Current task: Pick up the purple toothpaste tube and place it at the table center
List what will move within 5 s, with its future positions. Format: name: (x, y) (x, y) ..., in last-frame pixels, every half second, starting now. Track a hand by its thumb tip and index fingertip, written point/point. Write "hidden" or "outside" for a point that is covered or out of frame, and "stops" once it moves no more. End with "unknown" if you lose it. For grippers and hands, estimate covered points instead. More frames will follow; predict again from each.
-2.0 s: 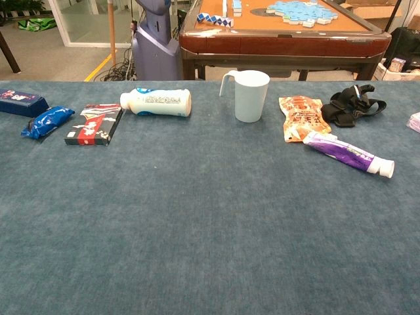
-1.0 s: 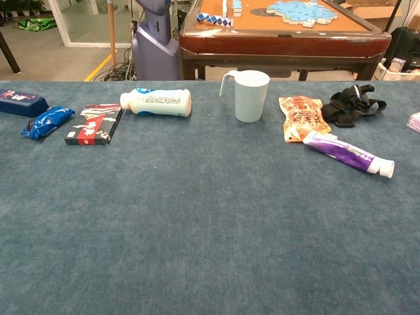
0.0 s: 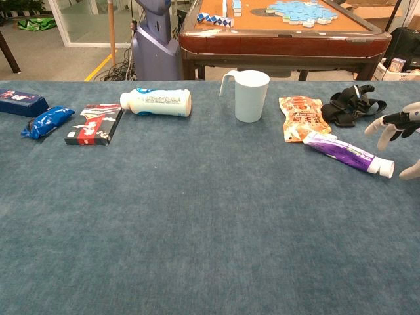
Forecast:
purple toothpaste tube: (348, 154) (343, 157) (325, 163) (328, 167) (328, 167) (328, 167) (328, 167) (326, 164) (310, 154) (252, 150) (188, 154)
right robot hand: (400, 176)/(366, 133) (386, 193)/(347, 148) (346, 211)/(300, 160) (332, 183)/(288, 131) (343, 170)/(316, 136) (334, 175)/(319, 153) (330, 175)/(323, 159) (324, 170)/(321, 156) (307, 159)/(303, 143) (253, 157)/(249, 137) (189, 161)/(190, 141)

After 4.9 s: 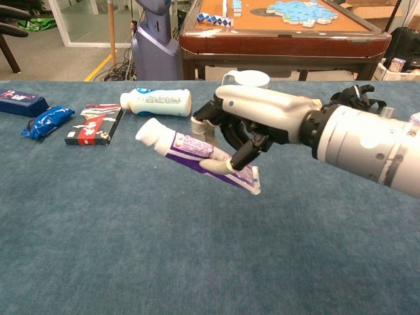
purple toothpaste tube: (199, 156) (143, 144) (121, 136) (108, 131) (104, 132) (104, 133) (108, 134) (126, 138) (191, 166) (205, 187) (214, 200)
right robot hand: (200, 163)/(200, 142) (144, 154)/(150, 133) (121, 144)/(129, 127) (106, 140)/(116, 122) (100, 139)/(111, 122) (100, 138)/(110, 122) (102, 138)/(113, 122) (119, 141)/(127, 125) (191, 162)/(186, 141) (240, 151)/(219, 107) (268, 144)/(239, 87)
left robot hand: (0, 0)/(36, 0) (0, 0)/(64, 0) (20, 0)/(84, 3) (43, 0)/(102, 10) (67, 0)/(121, 15) (78, 0)/(128, 16) (80, 0)/(130, 15) (74, 0)/(124, 14) (43, 0)/(95, 14) outside outside

